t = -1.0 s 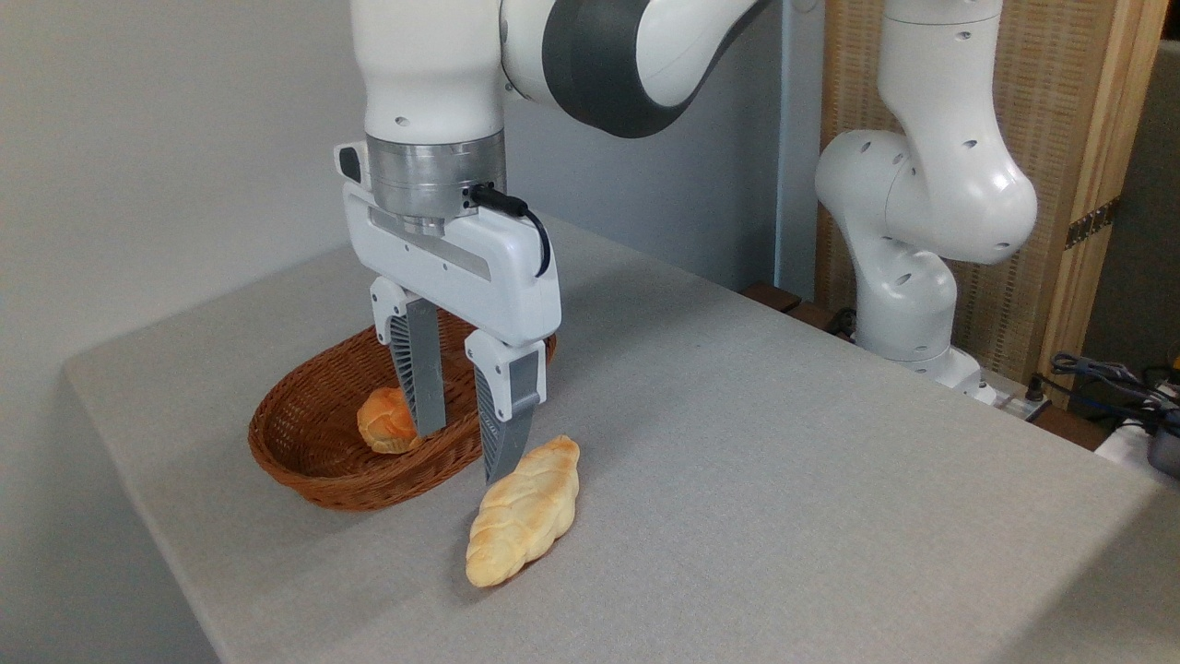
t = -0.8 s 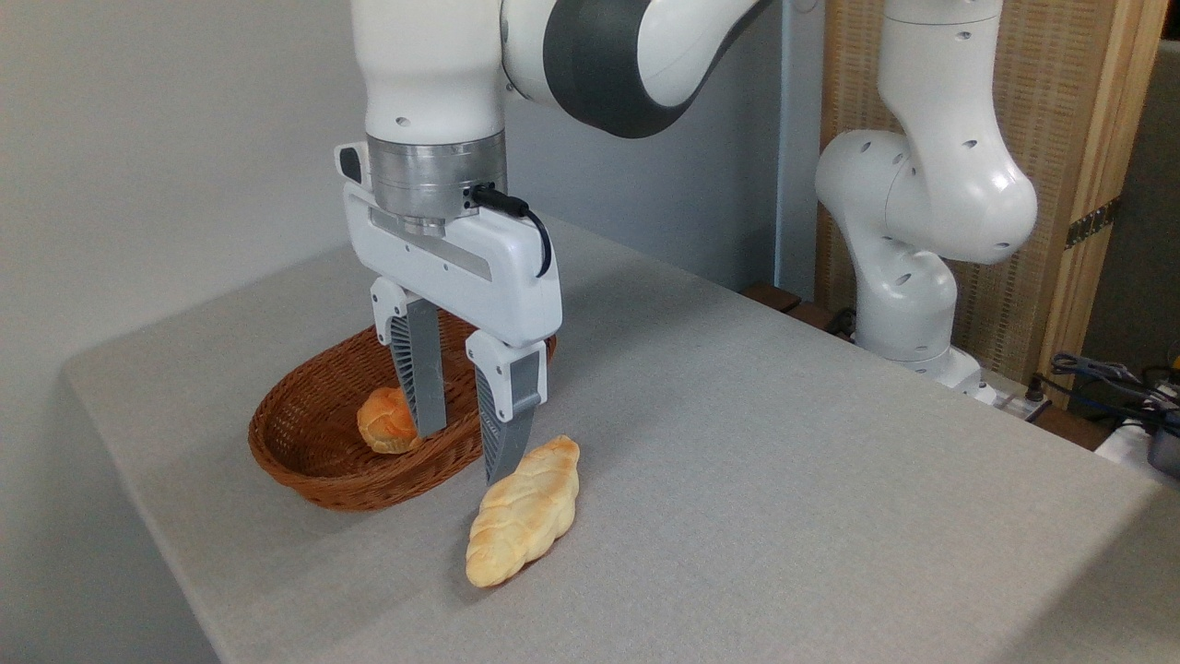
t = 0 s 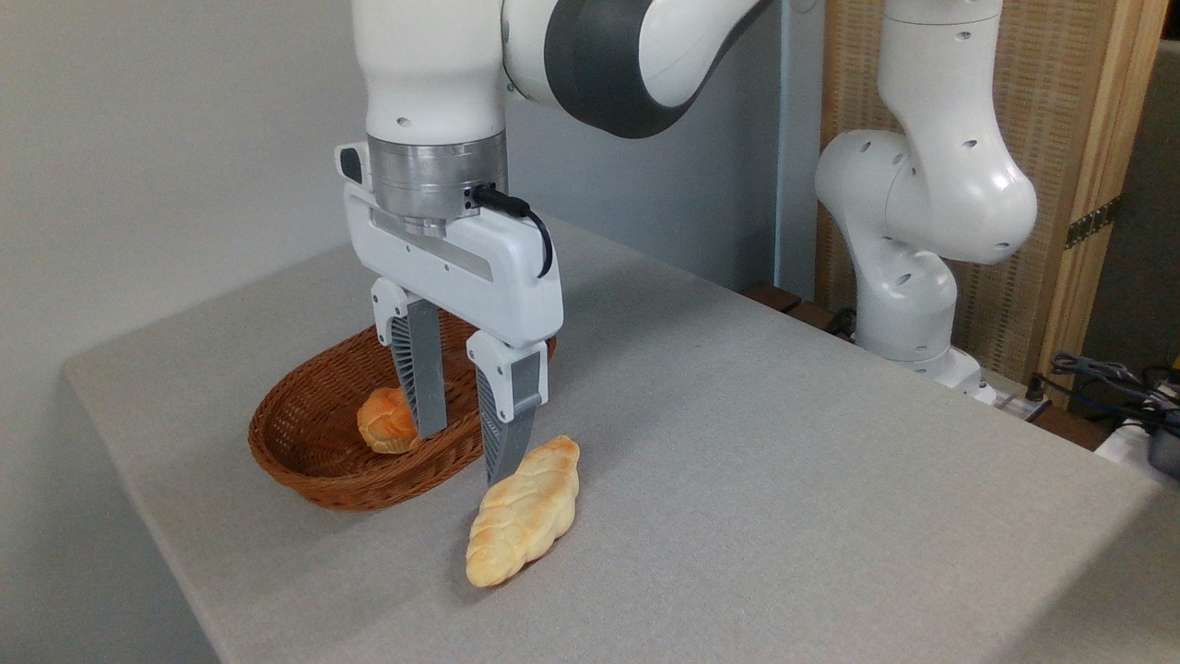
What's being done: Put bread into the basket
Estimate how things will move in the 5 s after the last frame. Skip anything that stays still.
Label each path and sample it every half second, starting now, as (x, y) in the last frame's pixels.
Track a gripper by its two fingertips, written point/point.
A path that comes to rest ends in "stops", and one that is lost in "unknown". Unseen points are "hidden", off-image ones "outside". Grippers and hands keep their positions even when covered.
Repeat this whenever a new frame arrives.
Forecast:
long golden croissant bread: (524, 511) (524, 511) (524, 511) (524, 511) (524, 512) (523, 514) (522, 513) (517, 511) (491, 477) (423, 389) (384, 348)
robot gripper: (433, 435)/(496, 485) (449, 443)/(513, 491) (465, 478)/(535, 526) (458, 499)/(529, 544) (462, 513)/(531, 558) (468, 521)/(533, 562) (471, 522)/(528, 561) (476, 525)/(516, 552) (454, 487)/(489, 511) (388, 392)/(414, 415) (352, 352)/(371, 374)

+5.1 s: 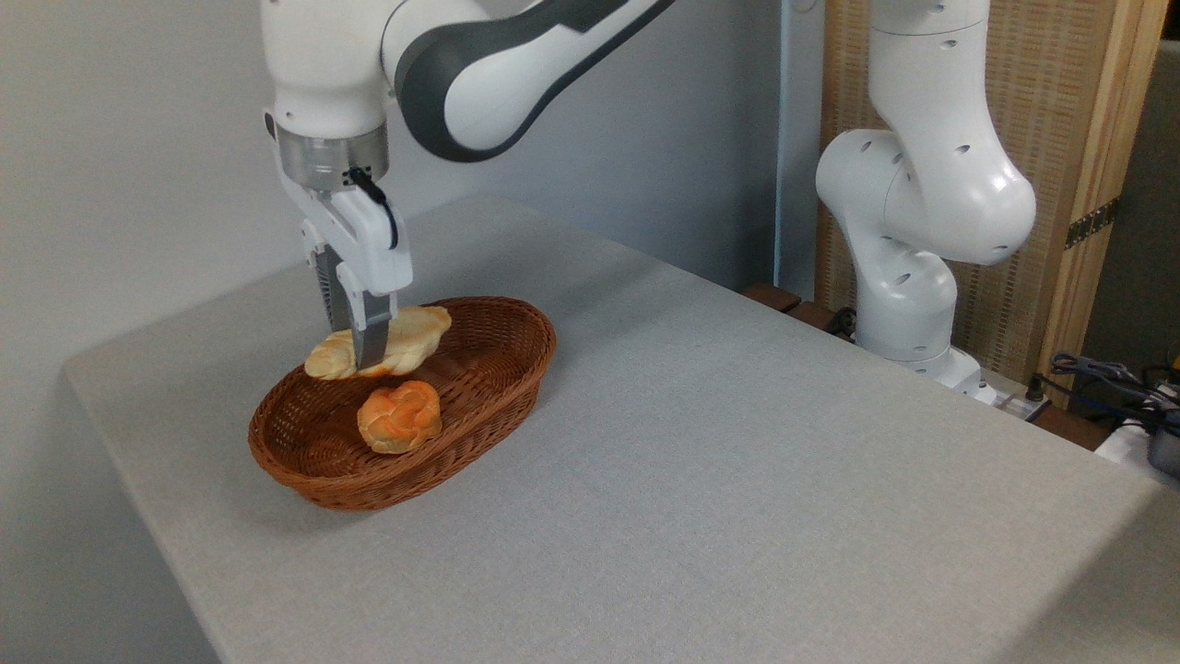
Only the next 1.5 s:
long golden croissant bread: (378, 343) (364, 379) (348, 386) (348, 386)
robot gripper: (347, 347)/(365, 369) (330, 347)/(368, 393) (340, 371)/(389, 419) (363, 406)/(422, 450)

